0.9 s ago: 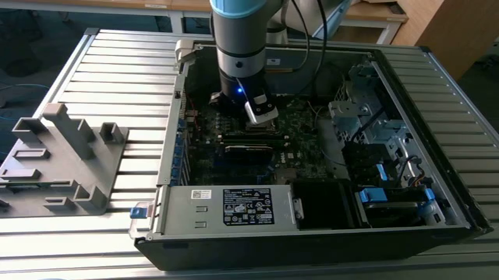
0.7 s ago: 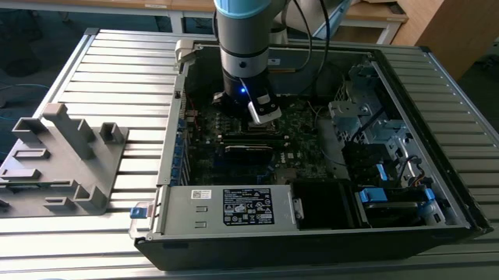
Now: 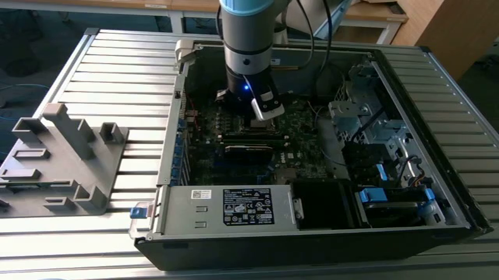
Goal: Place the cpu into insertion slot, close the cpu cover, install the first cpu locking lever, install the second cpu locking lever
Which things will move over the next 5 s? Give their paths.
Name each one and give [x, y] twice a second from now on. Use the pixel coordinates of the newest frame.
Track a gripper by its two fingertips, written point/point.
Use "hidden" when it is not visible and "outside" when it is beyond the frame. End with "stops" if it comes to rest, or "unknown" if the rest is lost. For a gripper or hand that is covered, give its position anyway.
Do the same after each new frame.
square CPU chip: [246, 124] [249, 122] [252, 121] [254, 120] stops
gripper: [251, 124]/[251, 124] [252, 122]/[252, 122] [255, 121]/[255, 121] [257, 119]/[257, 119] stops

